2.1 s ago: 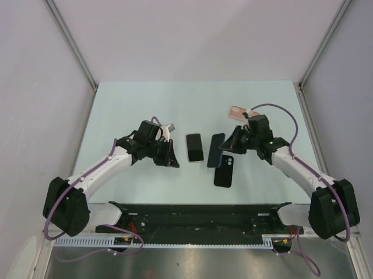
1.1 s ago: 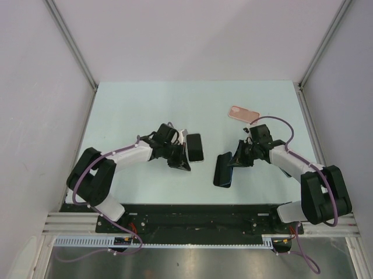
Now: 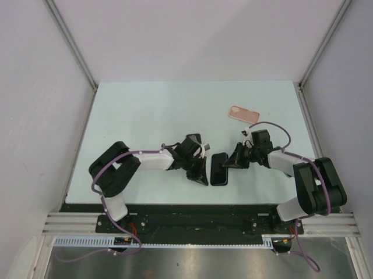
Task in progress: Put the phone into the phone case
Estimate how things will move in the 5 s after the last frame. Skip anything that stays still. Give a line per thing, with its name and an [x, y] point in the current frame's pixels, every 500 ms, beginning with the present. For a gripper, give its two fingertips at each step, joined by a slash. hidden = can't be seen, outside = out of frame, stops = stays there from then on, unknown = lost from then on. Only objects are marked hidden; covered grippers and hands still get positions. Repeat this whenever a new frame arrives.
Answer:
blue-edged phone: [219, 169] [218, 170] [220, 172] [224, 174] [227, 175] [227, 175] [226, 175] [225, 175] stops
black phone case: [219, 170] [218, 170] [220, 172] [224, 174] [227, 175] [227, 175] [226, 175] [225, 175] stops
robot's left gripper: [208, 184]/[208, 184] [208, 183]/[210, 183] [208, 178]/[215, 178] [208, 177]/[215, 178] [213, 176]/[219, 177] [213, 178]/[218, 178] [216, 181]/[221, 182] [215, 182]/[219, 182] [214, 184]/[218, 185] [208, 179]/[214, 180] [212, 175]/[217, 175]
robot's right gripper: [224, 166]/[224, 166] [223, 167]/[223, 167] [224, 168]/[228, 170] [228, 170]/[232, 173] [233, 171]/[237, 174] [236, 173]/[237, 174] [235, 173]/[235, 173] [234, 174]/[234, 174] [231, 173]/[231, 173] [232, 170]/[237, 172] [227, 171]/[234, 174]

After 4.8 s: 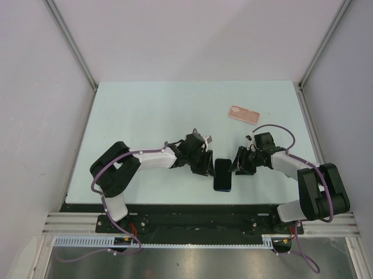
blue-edged phone: [223, 175] [223, 175] [222, 174] [222, 175] [222, 176] [221, 177] [221, 178] [219, 178] [217, 160] [215, 153] [214, 157]
black phone case: [223, 175] [223, 175] [222, 174] [222, 175] [222, 176] [221, 178] [220, 178] [219, 178] [217, 160] [215, 153] [214, 157]
robot's left gripper: [208, 175]/[215, 175] [214, 176]/[219, 176] [214, 182]/[217, 182] [214, 182]/[217, 181] [212, 182]/[216, 182] [212, 182]/[215, 182] [211, 182]/[215, 182] [211, 183]/[215, 182] [200, 169]/[209, 169] [209, 167]/[212, 167] [211, 170]/[211, 170]
robot's right gripper: [229, 170]/[236, 173] [225, 171]/[231, 175] [221, 162]/[226, 167] [222, 170]/[225, 173] [224, 173]/[226, 175] [223, 176]/[226, 179] [224, 179]/[224, 179] [222, 184]/[222, 184] [220, 166]/[220, 167] [217, 161]/[217, 161] [219, 156]/[221, 156]

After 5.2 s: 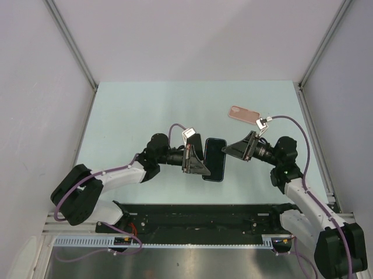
blue-edged phone: [214, 160] [214, 162] [213, 161] [211, 157] [209, 154] [208, 149] [208, 153] [209, 158] [210, 159] [206, 157] [193, 149]
black phone case: [214, 160] [214, 162] [213, 161] [211, 157] [209, 154] [208, 149] [208, 153] [209, 158] [210, 159] [206, 157] [193, 149]
robot's left gripper: [210, 173]/[211, 173] [210, 175]/[210, 175] [208, 176]/[209, 176] [208, 176]/[208, 176] [206, 165]/[206, 165] [206, 161]/[206, 161] [205, 159]/[206, 159] [205, 172]/[205, 172] [205, 173]/[205, 173] [207, 174]/[207, 174] [189, 160]/[189, 160]
robot's right gripper: [222, 149]/[224, 150] [222, 145]/[223, 146] [221, 147]/[221, 147] [221, 150]/[223, 150] [219, 160]/[223, 161] [214, 165]/[215, 166] [214, 163]/[214, 163] [214, 155]/[219, 157] [215, 152]/[215, 152] [218, 149]/[218, 149] [218, 149]/[225, 149]

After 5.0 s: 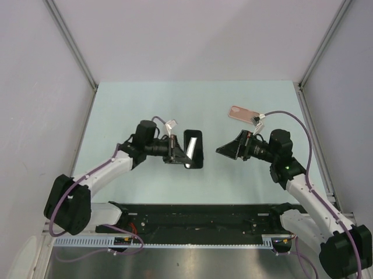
blue-edged phone: [194, 149] [173, 140] [175, 145] [174, 148] stops
black phone case: [194, 149] [173, 140] [175, 145] [174, 148] stops
pink phone case: [244, 115] [244, 115] [244, 115] [244, 115] [244, 115] [244, 115] [244, 115] [246, 115] [240, 132] [226, 160] [221, 172]
robot's left gripper: [191, 162]/[191, 162] [171, 150]/[172, 149] [173, 156]/[174, 155] [164, 160]/[173, 156] [150, 149]/[167, 145] [149, 149]/[166, 146] [150, 148]/[166, 145] [152, 149]/[167, 145] [154, 150]/[169, 146] stops
robot's right gripper: [217, 149]/[224, 150] [226, 152]/[237, 155] [227, 153]/[238, 156] [233, 146]/[246, 154] [252, 123]/[267, 131] [255, 116]/[266, 122] [258, 117]/[264, 121] [260, 123]/[260, 123] [252, 137]/[252, 137] [236, 174]/[236, 174] [230, 183]/[230, 183]

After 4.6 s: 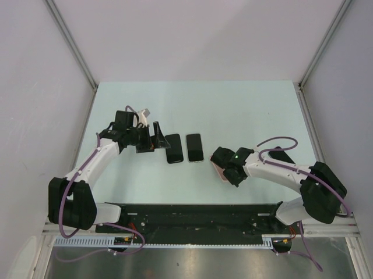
black phone with teal edge: [283, 162] [283, 162] [283, 162] [283, 162] [283, 162] [283, 162] [283, 162] [283, 162] [278, 157] [262, 150] [244, 152]
robot's right gripper: [232, 179]/[232, 179] [230, 183]/[231, 184] [217, 160]/[232, 167] [244, 137]/[263, 135] [267, 154]/[284, 145] [271, 154]/[286, 146] [270, 156]/[285, 148] [270, 157]/[284, 151] [269, 155]/[282, 151] [249, 142]/[261, 139] [234, 141]/[245, 144]

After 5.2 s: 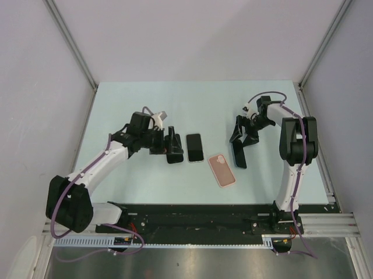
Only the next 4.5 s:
black phone with teal edge: [239, 153] [236, 153] [236, 153] [236, 153] [237, 152] [230, 147] [221, 141] [216, 136] stops
robot's left gripper: [168, 152]/[183, 151] [208, 149]/[221, 150] [223, 153]/[233, 154] [230, 157]/[234, 158] [233, 159]/[233, 159] [228, 155]/[228, 155] [216, 149]/[216, 149] [213, 143]/[213, 143] [212, 143]/[212, 143] [208, 147]/[211, 143]
robot's right gripper: [231, 142]/[242, 146] [229, 141]/[238, 147] [233, 139]/[241, 146] [234, 138]/[242, 146] [235, 139]/[243, 146] [235, 126]/[248, 135] [230, 127]/[233, 135] [222, 134]/[222, 136] [217, 134]/[217, 135] [218, 135]/[218, 135]

